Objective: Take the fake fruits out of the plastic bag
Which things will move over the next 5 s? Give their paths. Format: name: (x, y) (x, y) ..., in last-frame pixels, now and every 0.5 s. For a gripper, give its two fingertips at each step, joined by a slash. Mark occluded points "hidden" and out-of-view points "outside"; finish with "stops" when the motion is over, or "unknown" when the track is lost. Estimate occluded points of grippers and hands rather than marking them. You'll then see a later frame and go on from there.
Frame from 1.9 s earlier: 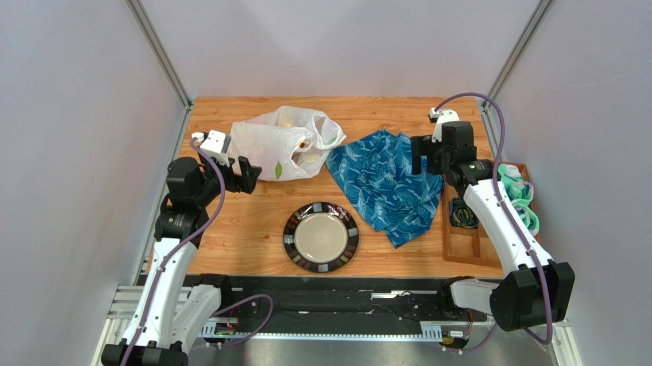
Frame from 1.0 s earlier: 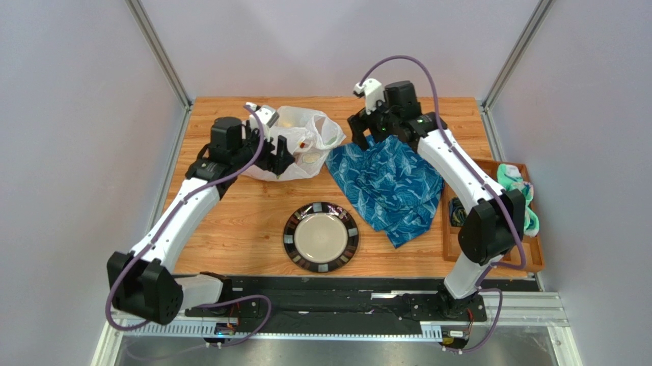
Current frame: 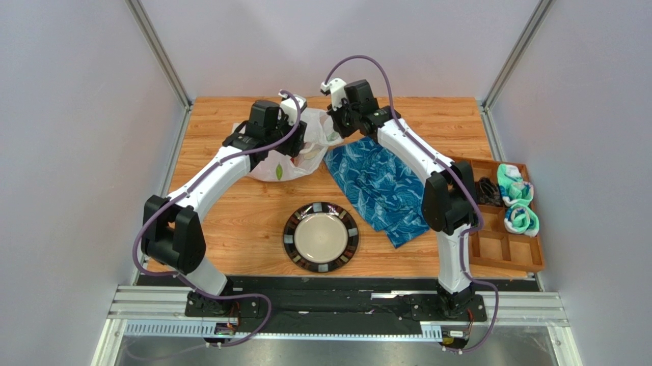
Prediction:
white plastic bag with lemon print: (285, 144) (290, 111) (307, 143) (308, 150) (309, 151) (309, 151) (311, 151) (310, 159) (311, 164) (309, 161) (309, 158)
yellow banana bunch: hidden hidden (322, 154) hidden (298, 158) (298, 158) (298, 158) (296, 162) (294, 167) (295, 164) (304, 158)
round red fruit: hidden hidden hidden hidden (282, 163) hidden hidden (271, 169) (271, 175) (270, 167) hidden
robot's left gripper: (292, 139)/(305, 146) (260, 71)/(260, 71) (260, 146)/(260, 146) (267, 168)/(267, 168) (260, 151)/(272, 152) (280, 129)/(294, 151) (302, 145)/(308, 165) (279, 141)/(279, 141) (268, 166)/(268, 166) (267, 144)/(267, 144) (268, 136)/(268, 136)
robot's right gripper: (336, 129)/(336, 129) (343, 68)/(343, 68) (361, 140)/(362, 140) (336, 136)/(346, 123) (319, 158)/(322, 155) (322, 157)/(326, 153) (325, 163)/(328, 159) (335, 182)/(348, 166) (337, 171)/(344, 161) (319, 158)/(320, 156) (324, 161)/(324, 158)

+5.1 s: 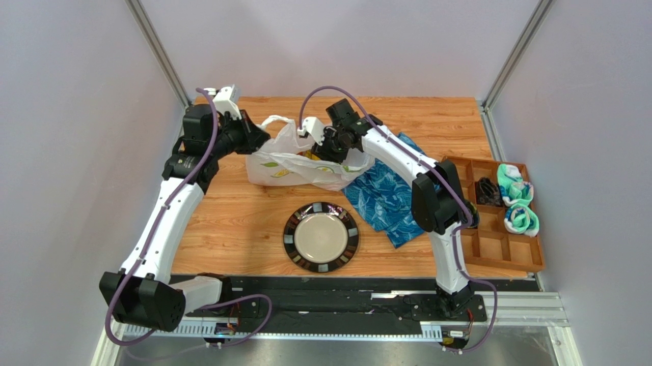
white plastic bag with lemon print: (309, 158) (307, 159) (307, 160) (311, 164) (311, 164) (311, 161) (307, 149) (302, 124) (304, 177) stops
yellow banana bunch: (307, 157) (309, 155) (309, 155) (301, 163) (301, 163) (301, 163) hidden hidden hidden (311, 177) (309, 177)
round red fruit: hidden hidden hidden (271, 174) (271, 175) (271, 175) hidden hidden (287, 198) (285, 195) (286, 192)
robot's left gripper: (269, 135)/(269, 135) (275, 140)/(275, 140) (274, 142)/(274, 142) (271, 154)/(271, 154) (268, 156)/(268, 156) (268, 157)/(268, 157) (267, 125)/(267, 125) (258, 72)/(258, 72) (260, 189)/(260, 189) (257, 187)/(257, 187) (253, 181)/(253, 181)
robot's right gripper: (326, 165)/(330, 154) (312, 146)/(320, 123) (318, 146)/(320, 141) (322, 123)/(323, 120) (331, 166)/(344, 147) (342, 121)/(363, 102) (354, 110)/(354, 110) (344, 74)/(344, 74) (358, 185)/(365, 175) (317, 155)/(319, 151) (316, 172)/(317, 170)

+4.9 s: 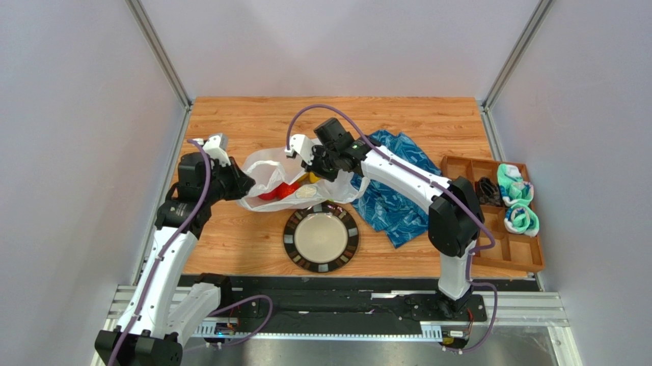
white plastic bag with lemon print: (304, 179) (302, 183) (302, 185) (302, 187) (303, 187) (309, 192) (298, 175) (286, 154) (306, 194) stops
red-orange mango: hidden hidden (323, 193) hidden (318, 192) (308, 173) (291, 150) (308, 130) (321, 194) stops
yellow banana bunch: (309, 177) hidden hidden hidden hidden hidden hidden hidden hidden hidden (293, 186)
round red fruit: (284, 191) (291, 196) (290, 198) (290, 198) (290, 198) hidden (266, 176) hidden hidden (333, 195) (334, 193)
robot's left gripper: (253, 180)/(253, 180) (255, 185)/(255, 185) (259, 186)/(259, 186) (261, 187)/(261, 187) (262, 187)/(262, 187) (264, 181)/(264, 181) (262, 154)/(262, 154) (248, 123)/(248, 123) (265, 188)/(265, 188) stops
robot's right gripper: (317, 176)/(317, 175) (330, 217)/(330, 216) (321, 186)/(324, 177) (321, 199)/(326, 182) (327, 196)/(328, 189) (313, 180)/(315, 170) (295, 161)/(298, 151) (314, 131)/(319, 121) (324, 201)/(328, 184) (311, 194)/(317, 176) (313, 195)/(319, 180)

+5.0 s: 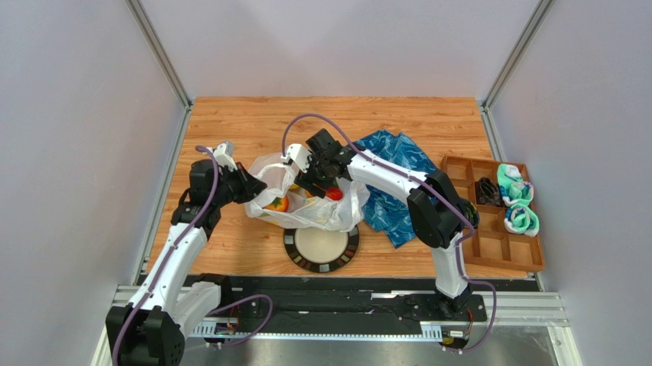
red-orange mango: (319, 193) (320, 193) (322, 173) (341, 238) (338, 245) (334, 249) stops
robot's right gripper: (312, 194)/(318, 178) (321, 195)/(323, 190) (314, 174)/(317, 165) (342, 248)/(339, 239) (335, 261)/(328, 233) (319, 186)/(321, 165) (327, 183)/(328, 177) (331, 186)/(335, 167) (334, 189)/(337, 169) (329, 183)/(332, 166) (320, 182)/(322, 162)

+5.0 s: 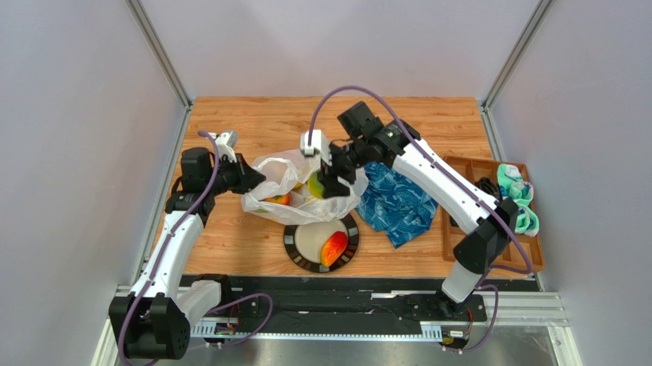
white plastic bag with lemon print: (304, 187) (302, 186) (296, 185) (293, 187) (300, 187) (302, 188) (302, 190) (298, 200) (290, 207) stops
red-orange mango: (334, 249) (334, 249) (334, 249) (323, 252) stops
round green fruit: (320, 185) (373, 236) (344, 208) (340, 228) stops
yellow banana bunch: (295, 183) (295, 183) (295, 183) (295, 183) (295, 183) (294, 183) (291, 188) (287, 200) (286, 203) (286, 199) hidden
orange tomato-like fruit: (277, 198) (277, 198) hidden (275, 198) (273, 200) (276, 199) (281, 201) (280, 211) hidden (273, 220) (265, 225)
oblong yellow fruit: hidden (316, 179) hidden (311, 181) (313, 181) (313, 181) (310, 183) (305, 188) hidden hidden hidden
robot's left gripper: (265, 177)/(265, 177) (263, 174)/(263, 174) (258, 174)/(258, 174) (257, 174)/(257, 174) (258, 177)/(258, 177) (260, 174)/(260, 174) (270, 187)/(270, 187) (271, 221)/(271, 221) (248, 219)/(248, 219) stops
robot's right gripper: (324, 195)/(324, 175) (380, 244)/(375, 225) (348, 216)/(348, 198) (347, 234)/(348, 208) (330, 180)/(333, 153) (322, 191)/(323, 186) (314, 190)/(325, 175) (308, 200)/(321, 186) (295, 209)/(310, 195) (280, 215)/(302, 202) (288, 213)/(289, 212)

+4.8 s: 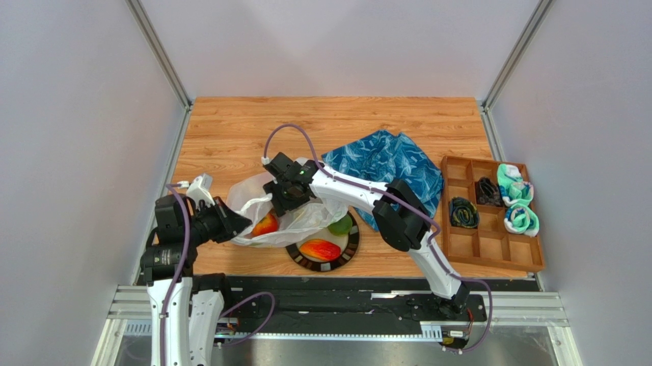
white plastic bag with lemon print: (287, 206) (292, 205) (289, 198) (278, 199) (284, 206) (286, 208) (287, 202) (280, 191) (288, 201) (303, 218) (304, 219)
yellow banana bunch: hidden (284, 199) hidden hidden (269, 215) (269, 215) (268, 209) hidden (281, 205) stops
orange tomato-like fruit: (265, 225) hidden hidden hidden (267, 204) (267, 204) (270, 201) hidden (275, 194) hidden (272, 195)
oblong yellow fruit: hidden hidden (289, 184) hidden (302, 195) (302, 195) (307, 192) hidden hidden (308, 194) (308, 194)
round red fruit: hidden hidden hidden hidden (259, 234) (259, 234) hidden hidden hidden (283, 220) (283, 220)
robot's left gripper: (250, 220)/(250, 220) (251, 220)/(251, 220) (243, 193)/(243, 193) (236, 172)/(236, 172) (211, 178)/(241, 184) (249, 136)/(264, 145) (296, 180)/(303, 183) (266, 183)/(284, 186) (253, 177)/(272, 183) (292, 184)/(307, 202) (282, 156)/(297, 184)
robot's right gripper: (280, 215)/(294, 207) (295, 208)/(295, 208) (298, 189)/(298, 189) (294, 193)/(311, 171) (299, 177)/(315, 148) (320, 155)/(342, 128) (334, 126)/(334, 126) (319, 138)/(319, 138) (316, 156)/(316, 156) (340, 204)/(340, 204) (345, 196)/(345, 196)

